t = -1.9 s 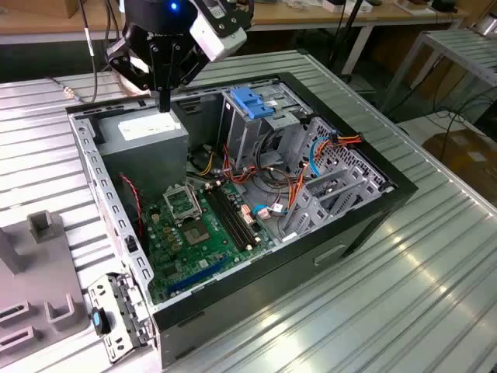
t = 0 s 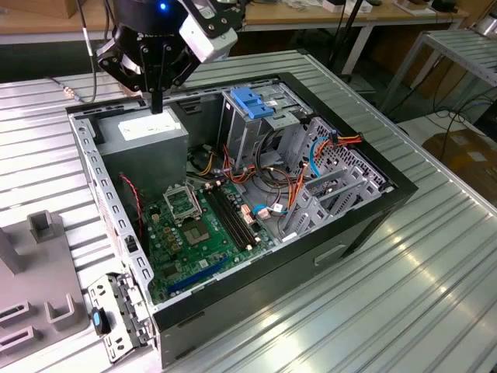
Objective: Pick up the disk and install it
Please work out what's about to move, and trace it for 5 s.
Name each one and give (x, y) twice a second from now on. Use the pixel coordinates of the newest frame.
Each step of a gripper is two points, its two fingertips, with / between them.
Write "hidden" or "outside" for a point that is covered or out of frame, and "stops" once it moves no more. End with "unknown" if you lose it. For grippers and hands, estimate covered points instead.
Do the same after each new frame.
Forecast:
gripper: (159, 113)/(158, 113) (156, 114)/(155, 114) (154, 114)/(153, 114) (151, 115)/(151, 115) (149, 115)/(148, 115) (147, 115)/(147, 115) (145, 116)/(145, 116) (143, 116)/(143, 116) (142, 117)/(141, 117) stops

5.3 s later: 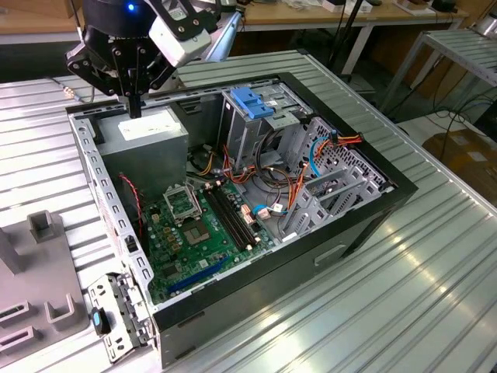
gripper: (138, 117)/(137, 117) (136, 118)/(136, 118) (134, 118)/(134, 118) (132, 119)/(131, 119) (130, 119)/(129, 119) (128, 120)/(127, 120) (126, 120)/(126, 120) (124, 120)/(123, 120) (122, 121)/(121, 121) (120, 121)/(119, 121) (117, 122)/(117, 122)

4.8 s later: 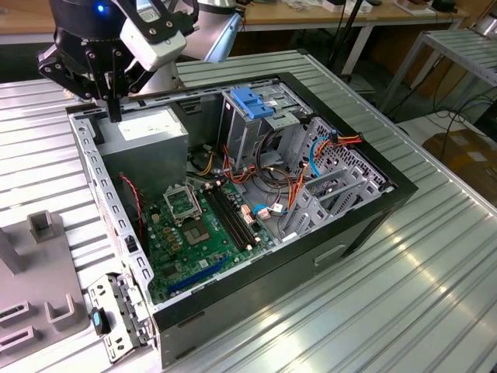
gripper: (118, 122)/(118, 122) (116, 122)/(116, 122) (114, 123)/(114, 123) (112, 123)/(111, 123) (109, 124)/(109, 124) (107, 124)/(107, 124) (104, 125)/(103, 125) (102, 125)/(101, 125) (99, 126)/(98, 126) (96, 127)/(96, 127) (93, 127)/(93, 127)

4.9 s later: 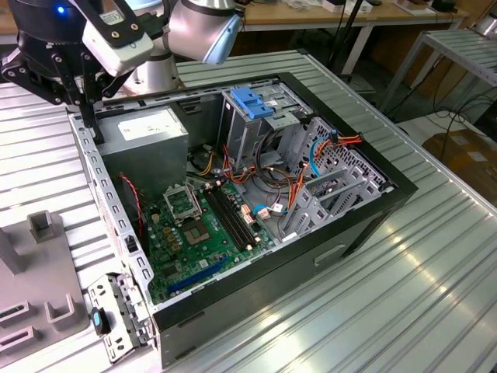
gripper: (94, 127)/(93, 127) (91, 128)/(90, 128) (86, 129)/(85, 129) (80, 130)/(80, 130) (76, 131)/(75, 131) (71, 132)/(71, 132) (66, 133)/(66, 133) (63, 134)/(63, 134) (59, 135)/(59, 135) (56, 136)/(56, 136) (54, 137)/(53, 137)

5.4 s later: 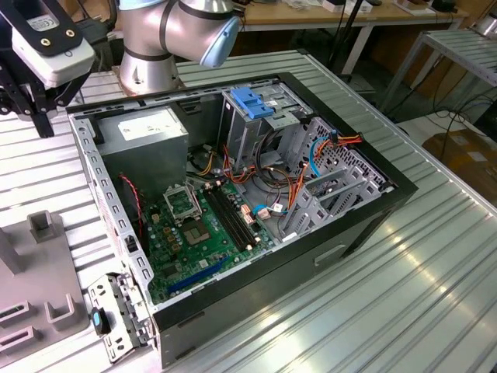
gripper: (51, 138)/(50, 138) (48, 138)/(47, 138) (44, 139)/(44, 139) (38, 141)/(38, 141) (34, 142)/(33, 142) (28, 144)/(27, 144) (24, 144)/(24, 145) (18, 146)/(17, 146) (13, 147)/(13, 147) (6, 149)/(5, 149) (1, 150)/outside

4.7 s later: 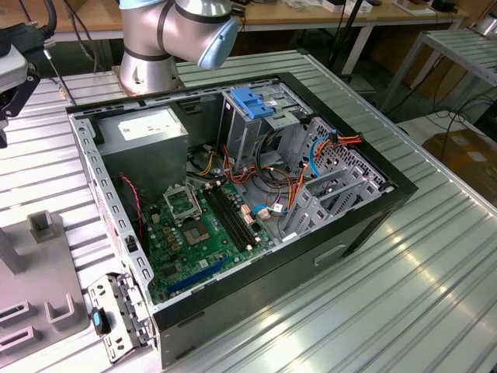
gripper: (3, 150)/(3, 150) outside outside outside outside outside outside outside outside outside outside

